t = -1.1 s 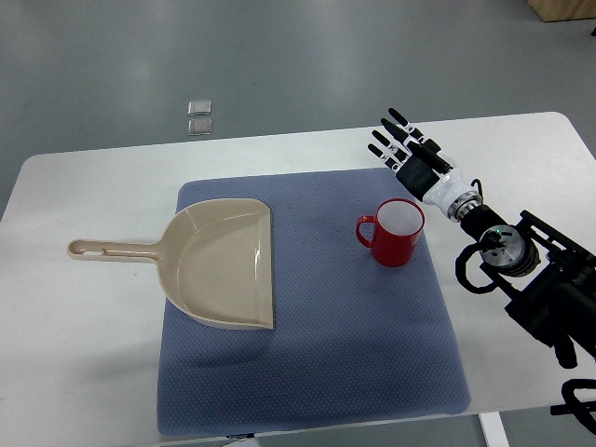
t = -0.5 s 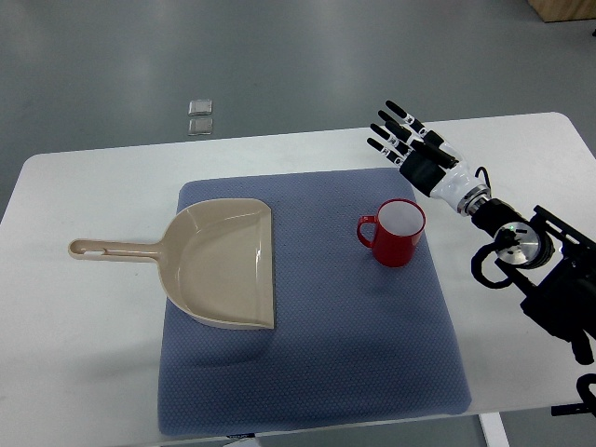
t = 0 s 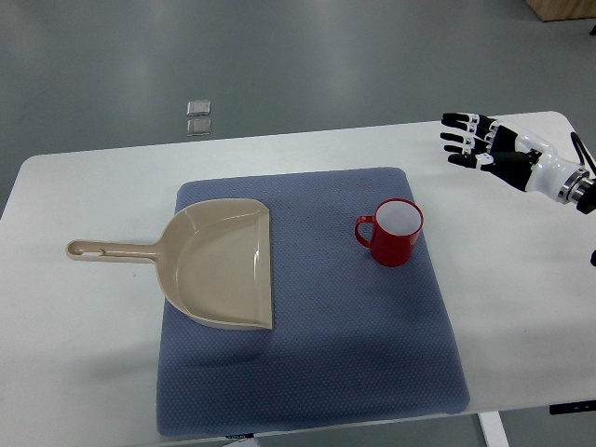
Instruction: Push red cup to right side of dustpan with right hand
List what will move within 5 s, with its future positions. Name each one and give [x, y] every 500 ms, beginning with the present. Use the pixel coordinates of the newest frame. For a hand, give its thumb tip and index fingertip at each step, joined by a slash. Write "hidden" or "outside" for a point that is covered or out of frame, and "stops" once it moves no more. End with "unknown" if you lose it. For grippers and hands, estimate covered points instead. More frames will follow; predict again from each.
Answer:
red cup: [394, 233] [394, 233] [394, 233] [393, 233] [389, 234] [373, 237] [351, 242] [336, 247] [323, 253] [307, 258] [309, 259]
right robot hand: [449, 159]/[443, 116] [449, 206]/[437, 153] [426, 241]/[411, 186] [405, 250]/[392, 195] [384, 255]/[373, 200] [360, 258]/[351, 202] [336, 260]/[328, 204] [320, 265]/[313, 209] [306, 271]/[299, 214] [291, 273]/[286, 216] [290, 277]/[285, 219]

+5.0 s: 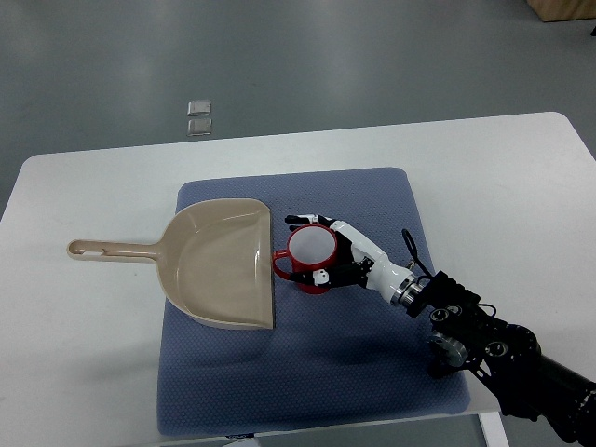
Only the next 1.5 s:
right robot hand: [290, 277]/[285, 219] [289, 271]/[285, 212] [287, 266]/[284, 206] [287, 263]/[284, 202]

